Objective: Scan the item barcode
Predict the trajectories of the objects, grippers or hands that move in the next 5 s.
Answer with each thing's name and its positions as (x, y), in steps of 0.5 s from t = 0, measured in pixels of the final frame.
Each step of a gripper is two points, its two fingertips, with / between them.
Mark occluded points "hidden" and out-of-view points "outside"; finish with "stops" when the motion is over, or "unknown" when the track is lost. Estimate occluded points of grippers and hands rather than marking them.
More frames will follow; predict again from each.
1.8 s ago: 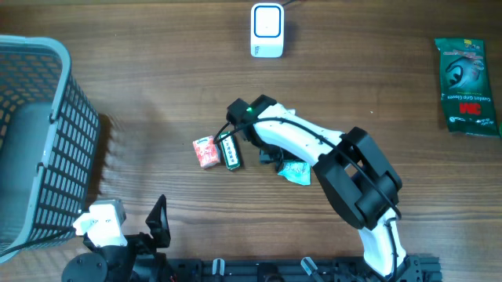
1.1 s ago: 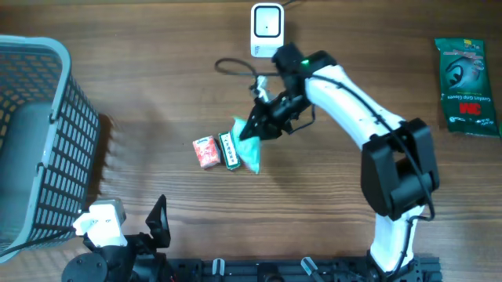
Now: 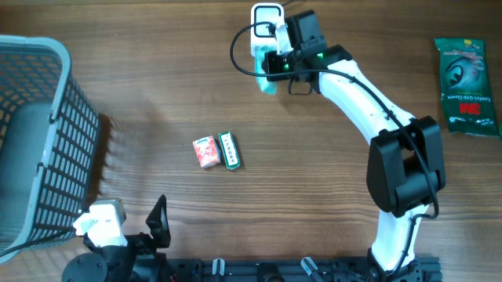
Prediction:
teal wipes packet: (266, 70) (269, 3) (292, 3) (441, 114) (478, 137) stops
robot's right gripper: (265, 61)/(267, 61) (269, 7)/(272, 7) (290, 27)/(293, 27) (452, 103)/(454, 105) (415, 58)/(440, 87) (218, 125)/(251, 119) (216, 150)/(242, 142) (209, 141)/(243, 130) (218, 148)/(243, 134) (223, 151)/(240, 142) (220, 149)/(238, 138)

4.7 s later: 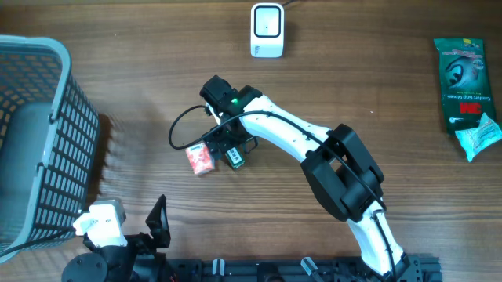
green and white gum pack: (231, 152) (238, 148) (244, 143) (276, 114) (280, 85) hidden (265, 17) (360, 59) (432, 86) (438, 90) (441, 92)
robot's right gripper: (214, 152)/(243, 136) (221, 145)/(233, 138) (234, 136)/(241, 134) (266, 125)/(271, 124) (266, 33)/(274, 28) outside (250, 10)/(254, 4) (362, 41)/(366, 38) (414, 57)/(448, 72) (213, 128)/(247, 135) (198, 163)/(222, 177)

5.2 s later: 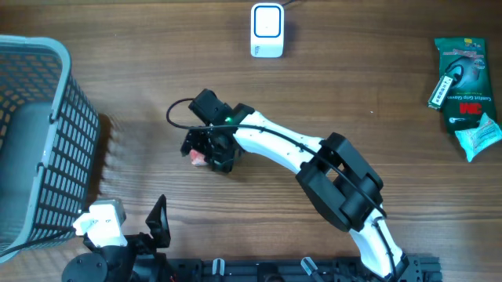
pink tissue pack: (201, 153) (201, 151) (202, 151) (199, 154) (216, 120) (239, 76) (261, 33) hidden hidden (446, 133) (444, 128)
robot's right gripper: (183, 155)/(211, 168) (196, 140)/(219, 158) (197, 144)/(216, 165) (201, 158)/(204, 162) (228, 164)/(229, 166) (239, 167)/(241, 170) (269, 41)/(272, 41) (270, 18)/(273, 17) (335, 31)/(338, 30) (443, 128)/(462, 139) (442, 37)/(483, 61)

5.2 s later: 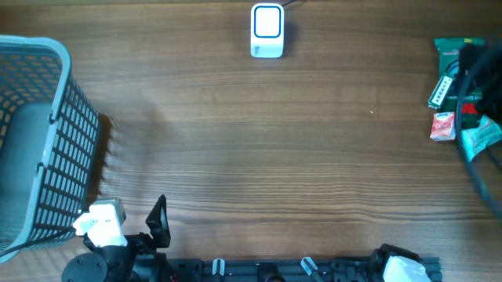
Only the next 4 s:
robot's left gripper: (115, 200)/(162, 198) (115, 200)/(162, 198) (115, 201)/(162, 198) (115, 200)/(162, 198) (115, 200)/(162, 198) (121, 151)/(164, 146) (123, 152)/(164, 147) (130, 150)/(172, 149) (130, 150)/(173, 149)
robot's right gripper: (467, 47)/outside (469, 94)/outside (394, 146)/(452, 134) (376, 139)/(416, 142) stops

